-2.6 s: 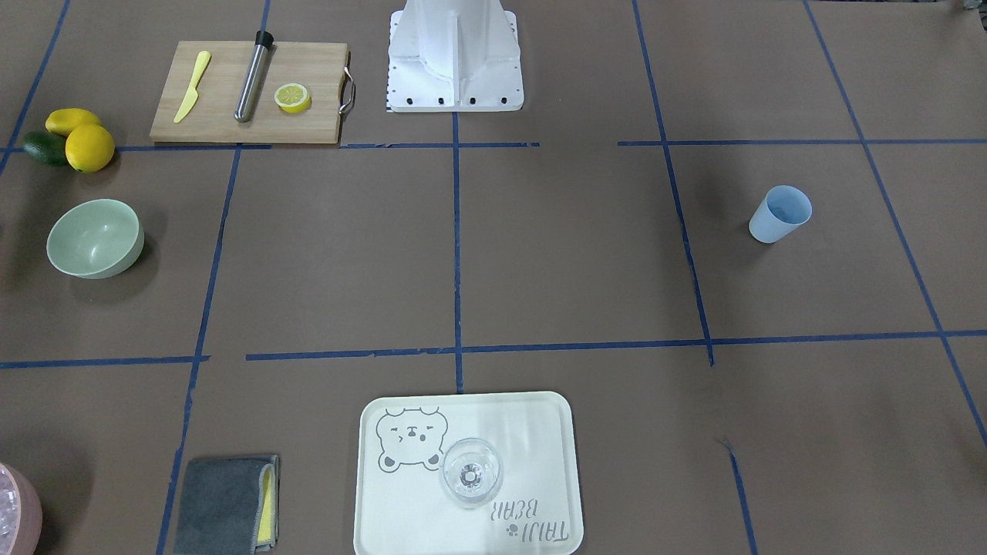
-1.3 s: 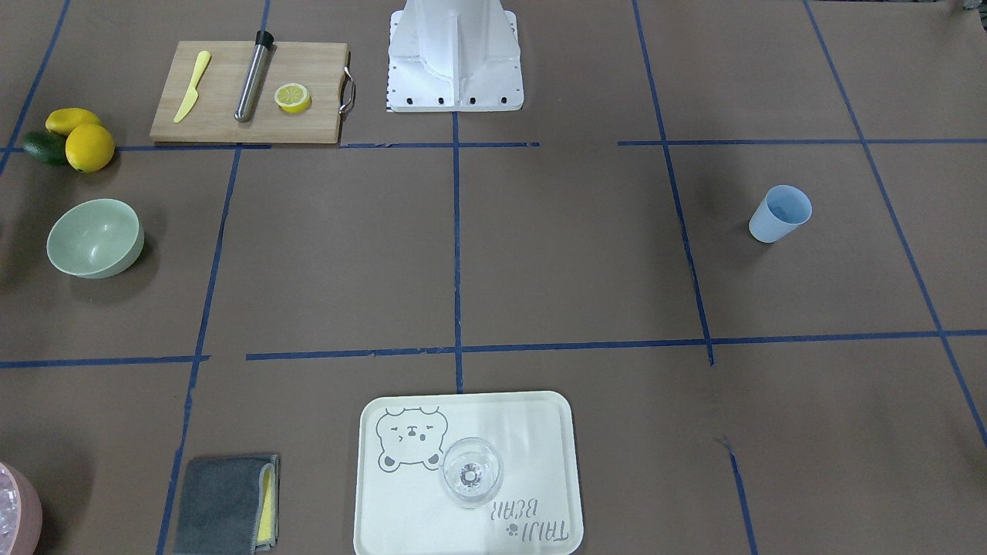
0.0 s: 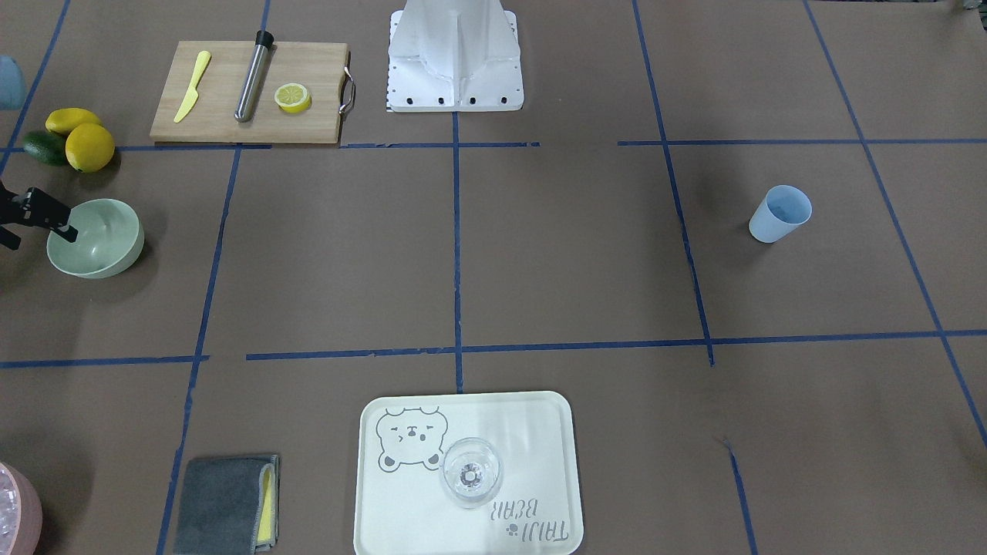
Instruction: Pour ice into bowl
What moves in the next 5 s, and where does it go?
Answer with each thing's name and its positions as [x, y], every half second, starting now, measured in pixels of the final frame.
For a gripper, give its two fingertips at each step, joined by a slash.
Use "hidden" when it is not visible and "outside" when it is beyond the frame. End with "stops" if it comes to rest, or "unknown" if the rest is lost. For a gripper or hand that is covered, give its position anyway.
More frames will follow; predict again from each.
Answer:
green bowl: [96, 239] [96, 239] [99, 238] [109, 235] [204, 233] [363, 230] [521, 227] [530, 233] [540, 240] [547, 245] [547, 245]
robot's left gripper: outside outside outside outside outside outside outside outside outside [911, 268]/[853, 243] [874, 235]/[816, 219]
robot's right gripper: [70, 236]/[17, 244] [85, 244]/[35, 249] [73, 248]/[65, 249] [86, 239]/[84, 239] [189, 243]/[187, 243] [377, 226]/[375, 225] [500, 223]/[497, 222] [514, 227]/[510, 226] [521, 215]/[485, 203] [428, 189]/[384, 175] [399, 193]/[355, 179]

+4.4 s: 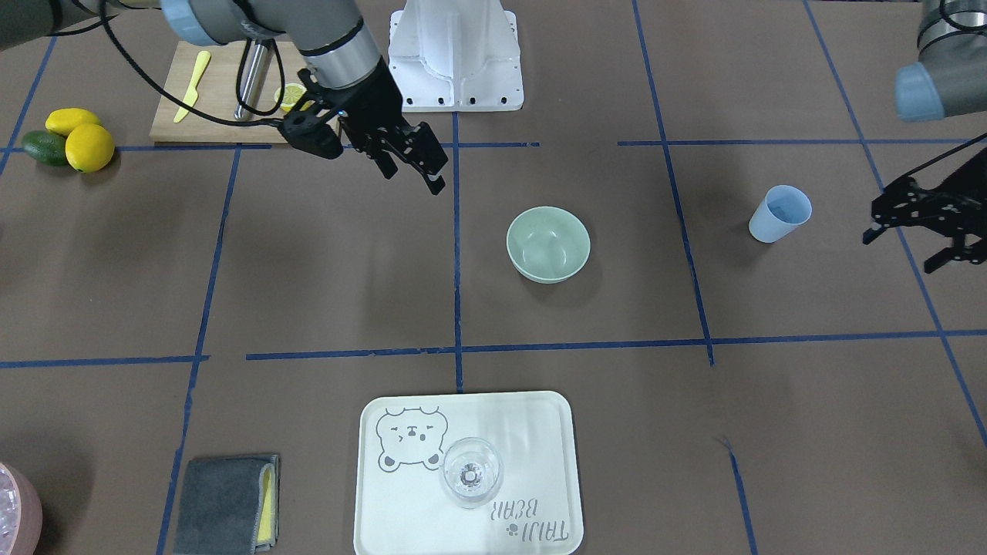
robot's left gripper: [932, 268]/[873, 241] [873, 241]/[816, 224] [887, 200]/[828, 184] [869, 196]/[811, 186] [852, 191]/[796, 186] [829, 180]/[776, 175] [811, 182]/[760, 177] [799, 190]/[750, 185] [810, 198]/[760, 195] [809, 216]/[759, 215] [816, 227]/[765, 228]
robot's right gripper: [439, 189]/[395, 175] [401, 192]/[357, 178] [395, 196]/[351, 182] [393, 200]/[349, 186] [392, 201]/[348, 187] [393, 199]/[349, 186] [392, 200]/[348, 186] stops

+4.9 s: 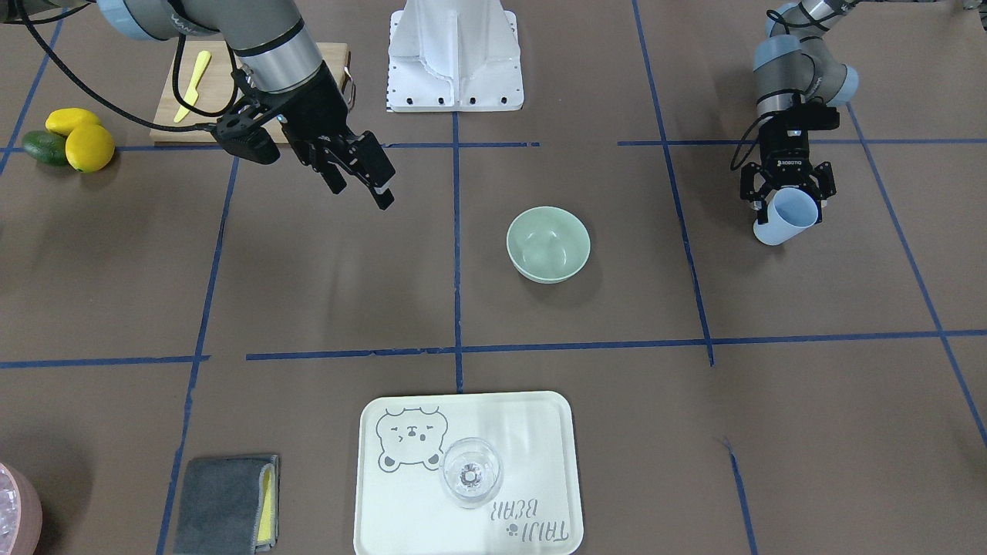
light blue cup: [787, 216] [789, 219] [785, 218] [759, 215] [707, 210] [655, 204] [610, 206] [597, 209] [616, 207] [623, 201] [627, 188]
robot's left gripper: [816, 224]/[765, 225] [814, 234]/[766, 236] [809, 239]/[771, 240] [782, 237]/[742, 234] [721, 241]/[677, 238] [672, 228]/[631, 226] [624, 231]/[587, 230] [601, 231]/[578, 237] [613, 223]/[618, 238] [616, 214]/[634, 228] [612, 201]/[634, 215]
robot's right gripper: [385, 204]/[342, 190] [386, 204]/[342, 190] [386, 204]/[342, 190] [383, 201]/[340, 188] [359, 205]/[316, 191] [328, 220]/[286, 203] [306, 231]/[264, 213] [299, 234]/[257, 215] [296, 234]/[255, 216] [282, 239]/[241, 218] [277, 241]/[238, 219]

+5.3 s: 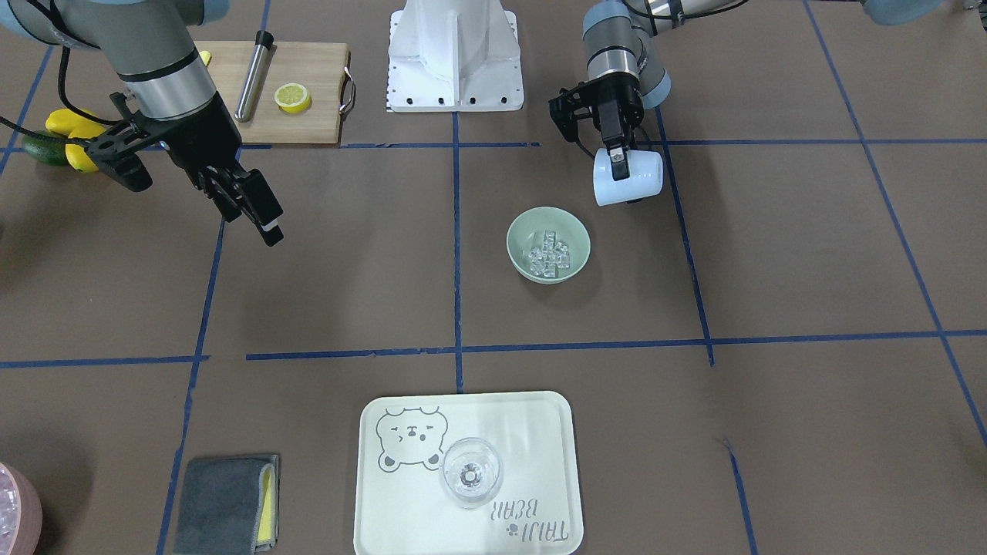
light blue cup: [628, 177] [623, 170] [618, 162] [629, 155] [645, 150] [677, 149] [727, 148] [777, 147] [825, 154] [865, 185] [876, 239]
robot's left gripper: [619, 186]/[632, 205] [632, 175]/[631, 198] [615, 167]/[606, 192] [623, 161]/[606, 187] [661, 157]/[631, 182] [718, 160]/[681, 183] [786, 158]/[745, 180] [818, 150]/[777, 176] [847, 153]/[809, 186] [888, 181]/[854, 223] [911, 257]/[872, 287]
robot's right gripper: [275, 241]/[236, 219] [272, 242]/[233, 220] [267, 243]/[229, 221] [263, 243]/[225, 221] [262, 240]/[223, 219] [263, 237]/[224, 216] [265, 235]/[226, 215] [266, 232]/[227, 212] [268, 225]/[229, 206] [272, 221]/[233, 203] [275, 218]/[235, 201]

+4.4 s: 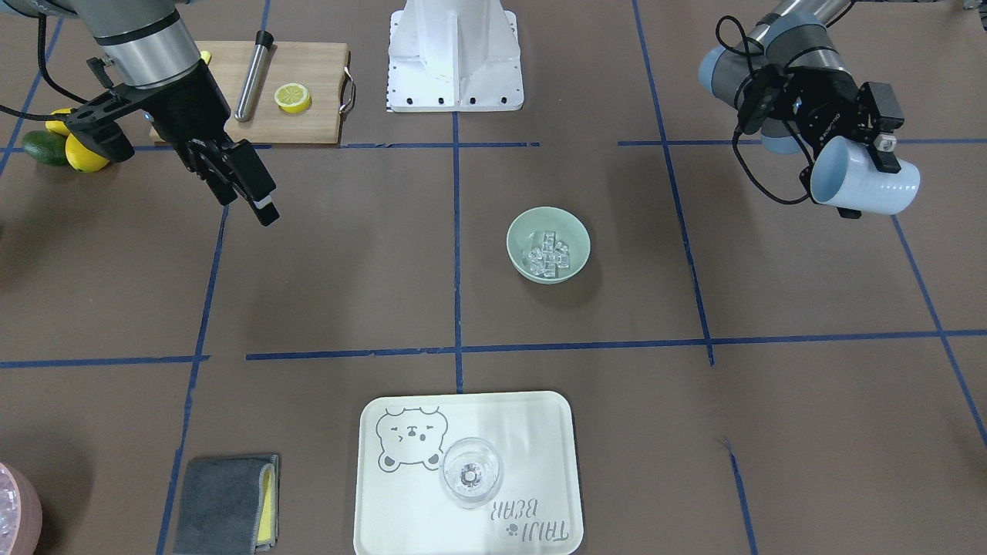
light blue cup: [864, 177] [874, 231] [885, 269] [895, 265] [881, 256] [850, 244] [821, 232] [811, 220] [807, 208] stops
robot's left gripper: [884, 174]/[850, 215] [909, 245]/[873, 278] [895, 299]/[841, 306] [903, 298]/[841, 290] [920, 293]/[864, 286] [870, 270]/[823, 267] [825, 253]/[788, 249] [833, 240]/[795, 239] [821, 227]/[784, 226] stops
robot's right gripper: [271, 221]/[232, 203] [275, 219]/[235, 202] [276, 215]/[237, 198] [277, 214]/[238, 197] [281, 212]/[241, 196] [283, 213]/[243, 196] stops

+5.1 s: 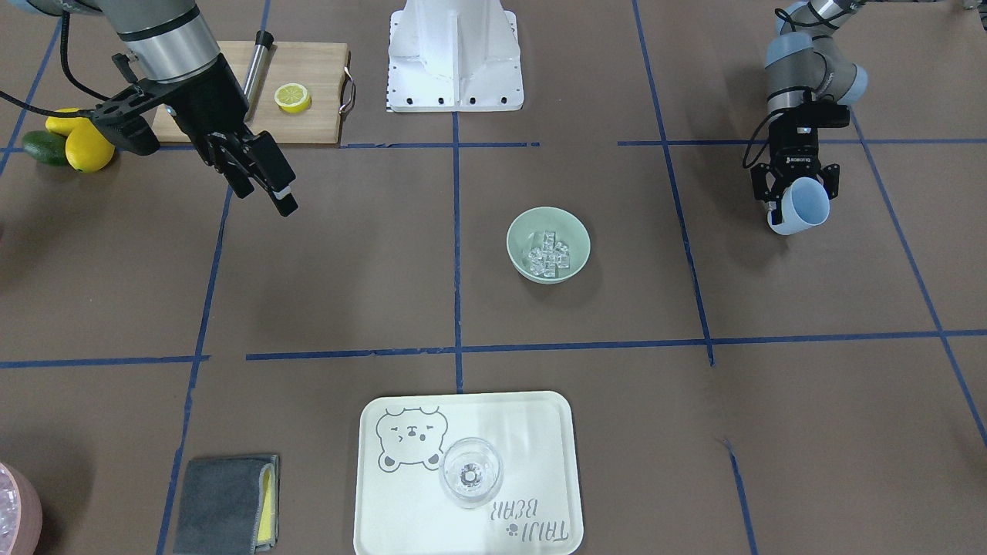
robot's left gripper: [817, 226]/[780, 226] [815, 223]/[765, 221] [813, 213]/[762, 209] [821, 196]/[770, 187] [840, 177]/[788, 164] [904, 199]/[845, 185] [927, 254]/[861, 237] [957, 289]/[886, 266] [964, 282]/[896, 258] [965, 278]/[898, 255] [969, 274]/[903, 252]
robot's right gripper: [290, 212]/[249, 195] [291, 210]/[250, 194] [292, 207]/[251, 192] [293, 207]/[252, 191] [294, 205]/[253, 190] [317, 196]/[274, 183] [376, 195]/[329, 185] [452, 206]/[404, 196] [517, 226]/[469, 215] [531, 241]/[484, 229] [512, 243]/[503, 241]

